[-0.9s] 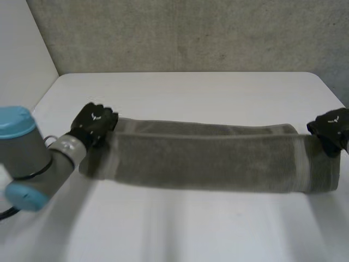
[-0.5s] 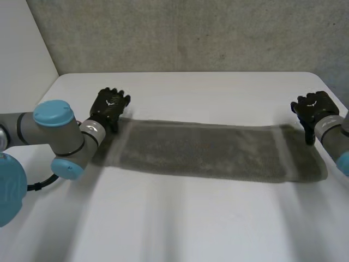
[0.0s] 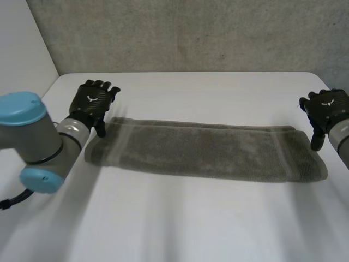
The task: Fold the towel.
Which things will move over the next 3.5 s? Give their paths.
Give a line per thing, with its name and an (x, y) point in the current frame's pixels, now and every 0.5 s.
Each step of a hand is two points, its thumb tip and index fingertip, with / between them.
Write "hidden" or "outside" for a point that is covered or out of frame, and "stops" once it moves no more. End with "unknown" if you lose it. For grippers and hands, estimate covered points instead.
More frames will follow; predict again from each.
grey towel: (208, 151) (206, 152) (204, 152) (202, 153) (201, 155) (202, 155) (201, 153) (184, 156)
left robot hand: (102, 136)/(119, 90) (104, 140)/(117, 92) (106, 145)/(114, 95) (109, 150)/(112, 97) (111, 147)/(115, 94) (141, 159)/(154, 109) (150, 168)/(165, 118) (133, 145)/(142, 90)
right robot hand: (315, 150)/(302, 102) (268, 148)/(255, 111) (221, 147)/(208, 120) (174, 146)/(161, 129) (212, 151)/(191, 108) (261, 182)/(251, 146) (254, 161)/(247, 131) (203, 173)/(179, 132)

